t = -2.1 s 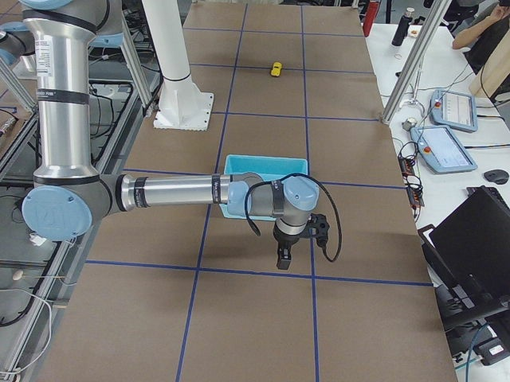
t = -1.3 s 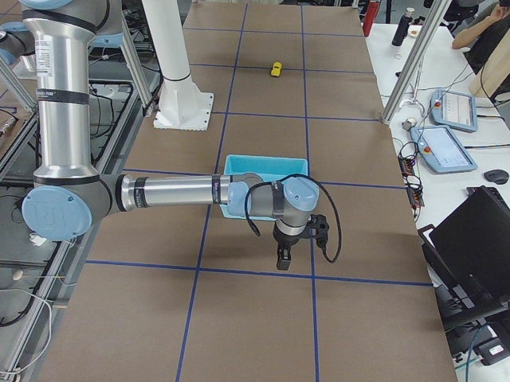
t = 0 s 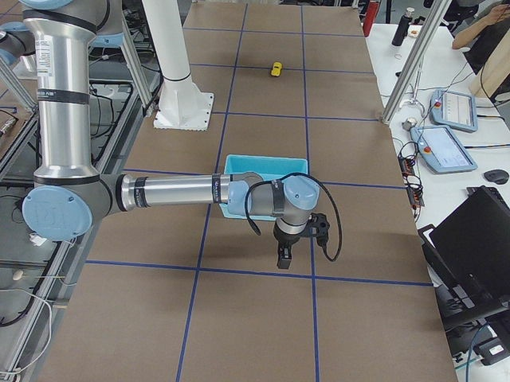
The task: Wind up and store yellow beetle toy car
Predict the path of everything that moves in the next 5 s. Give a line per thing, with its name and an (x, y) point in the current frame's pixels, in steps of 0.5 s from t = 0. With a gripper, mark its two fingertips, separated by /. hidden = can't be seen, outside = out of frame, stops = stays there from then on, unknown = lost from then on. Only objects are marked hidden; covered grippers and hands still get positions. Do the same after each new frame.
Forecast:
robot's left gripper: outside (287, 18)/(277, 23) (281, 33)/(266, 34) (284, 39)/(269, 38) (285, 47)/(270, 47) (283, 59)/(267, 59) (279, 67)/(264, 67) (279, 68)/(264, 68) (280, 68)/(265, 68) stops

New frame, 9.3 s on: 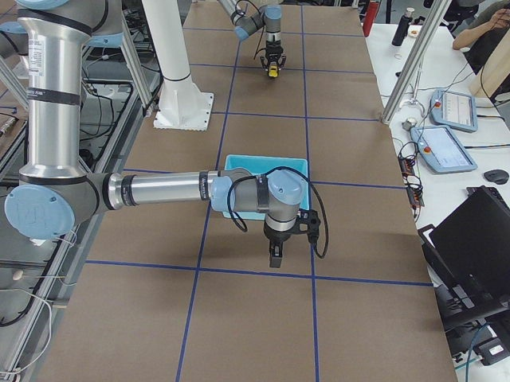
yellow beetle toy car: (273, 71) (272, 69) (271, 68) (270, 66) (268, 64) (267, 63) (267, 61) (267, 59) stops
robot's left gripper: (276, 74)/(268, 75) (276, 74)/(268, 74) (274, 72)/(266, 72) (273, 70)/(264, 70) (271, 68)/(263, 68) (270, 67)/(263, 67) (270, 65)/(262, 64) (270, 62)/(262, 62) stops

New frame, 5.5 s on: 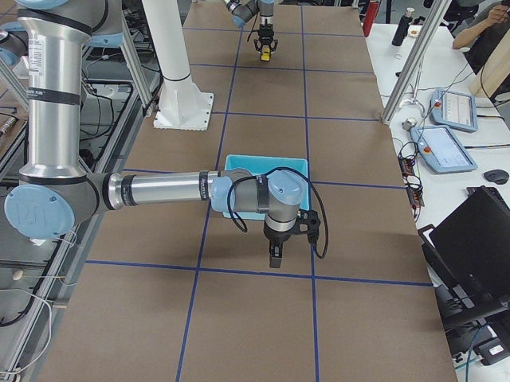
yellow beetle toy car: (265, 54) (262, 76) (257, 114) (252, 157) hidden hidden hidden (250, 155) stops
robot's left gripper: (269, 58)/(261, 57) (276, 51)/(263, 51) (285, 37)/(271, 38) (290, 19)/(279, 23) (288, 7)/(284, 14) outside/(286, 1) outside stops
robot's right gripper: (273, 237)/(273, 264) (273, 237)/(273, 264) (274, 236)/(274, 262) (275, 233)/(276, 259) (276, 231)/(277, 256) (292, 199)/(299, 222) (283, 147)/(297, 164) (251, 122)/(270, 132) (246, 137)/(267, 139) (238, 147)/(258, 147) (237, 150)/(256, 150)

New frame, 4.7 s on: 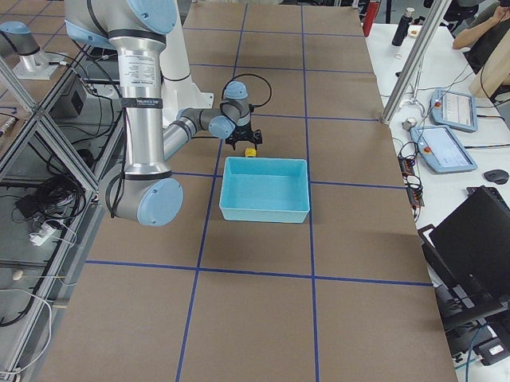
yellow beetle toy car: (250, 155) (250, 155) (250, 155) (250, 155) (250, 155) (253, 151) (259, 141) (265, 132) (271, 124) (271, 144) (269, 165)
robot's right gripper: (236, 149)/(255, 149) (239, 150)/(259, 150) (238, 152)/(257, 153) (236, 154)/(256, 154) (238, 155)/(257, 156) (245, 155)/(255, 155) (253, 143)/(263, 144) (261, 121)/(270, 122) (265, 113)/(275, 114) (265, 141)/(277, 140) (264, 164)/(275, 164)

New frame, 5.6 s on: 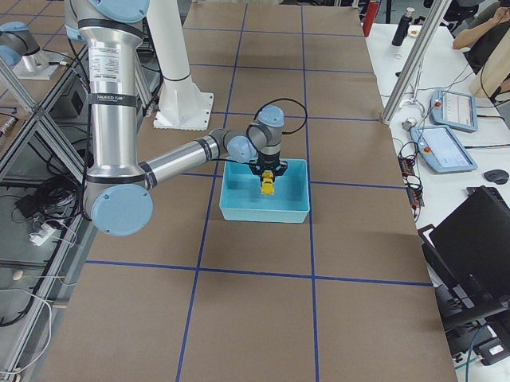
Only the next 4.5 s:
yellow beetle toy car: (267, 184) (265, 187) (262, 190) (260, 193) (260, 193) (260, 193) hidden hidden hidden hidden
robot's right gripper: (262, 180)/(272, 180) (255, 186)/(265, 186) (250, 186)/(266, 187) (252, 171)/(274, 174) (263, 154)/(283, 166) (277, 178)/(287, 199) (279, 220)/(281, 247) (284, 241)/(288, 269) (287, 231)/(292, 258) (286, 231)/(292, 258)

